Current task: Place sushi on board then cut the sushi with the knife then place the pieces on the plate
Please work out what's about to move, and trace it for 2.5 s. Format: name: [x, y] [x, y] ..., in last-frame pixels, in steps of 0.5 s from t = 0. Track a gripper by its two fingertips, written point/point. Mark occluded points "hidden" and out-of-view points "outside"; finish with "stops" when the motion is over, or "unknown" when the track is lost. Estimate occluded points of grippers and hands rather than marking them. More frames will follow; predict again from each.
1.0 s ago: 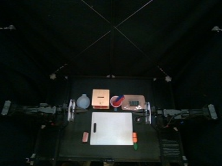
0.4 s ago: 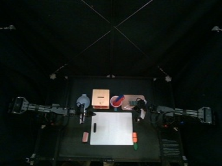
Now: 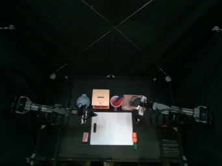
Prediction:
dark green toy sushi roll: [134, 103] [134, 103] [134, 103] [134, 103] [132, 106] [128, 114]
right gripper: [133, 109]/[134, 104] [134, 108]/[135, 101] [134, 106]/[134, 100] [134, 106]/[134, 101] [130, 108]/[133, 104] [126, 115]/[129, 112]

